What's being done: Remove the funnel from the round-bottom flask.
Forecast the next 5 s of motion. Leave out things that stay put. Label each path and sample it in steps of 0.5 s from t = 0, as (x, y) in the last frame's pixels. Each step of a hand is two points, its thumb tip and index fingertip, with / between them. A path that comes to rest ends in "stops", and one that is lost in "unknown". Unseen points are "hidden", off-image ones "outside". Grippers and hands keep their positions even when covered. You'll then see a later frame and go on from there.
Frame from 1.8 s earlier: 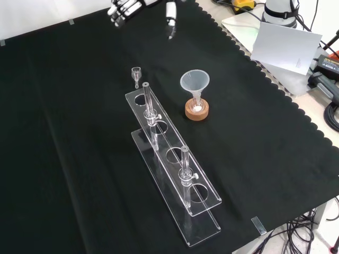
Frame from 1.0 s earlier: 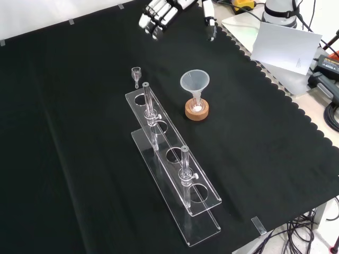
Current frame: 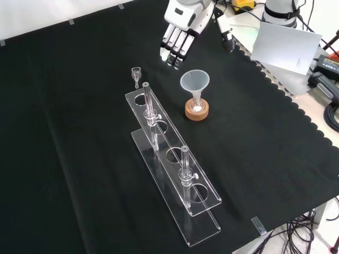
white five-fingered robot hand: (231, 51)/(177, 68) (225, 61)/(174, 77) (220, 66)/(170, 81) (216, 68)/(166, 82) (217, 74)/(166, 86) (218, 77)/(167, 91) (218, 79)/(168, 92) (218, 79)/(169, 93) (220, 78)/(173, 91) (220, 80)/(174, 92) (221, 81)/(177, 92)

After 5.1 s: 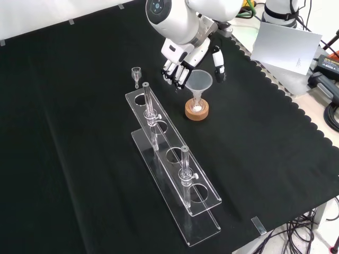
white five-fingered robot hand: (221, 81)/(177, 92) (223, 79)/(177, 90) (229, 77)/(175, 89) (233, 77)/(177, 88) (232, 78)/(177, 86) (227, 82)/(173, 85) (225, 85)/(172, 88) (224, 86)/(171, 90) (222, 85)/(169, 89) (222, 85)/(171, 90) (221, 86)/(173, 90)

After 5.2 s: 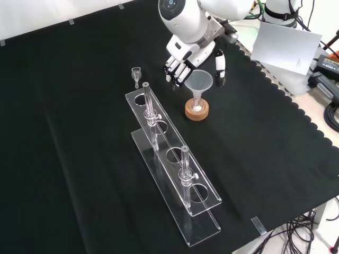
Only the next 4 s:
translucent plastic funnel: (198, 85) (198, 85) (200, 85) (199, 84) (199, 83) (200, 80) (198, 74) (199, 68) (188, 52)
white five-fingered robot hand: (220, 85)/(175, 89) (217, 84)/(176, 86) (219, 84)/(179, 87) (218, 83)/(178, 85) (218, 82)/(178, 84) (219, 80)/(178, 82) (218, 74)/(177, 75) (219, 68)/(177, 68) (211, 53)/(165, 50)

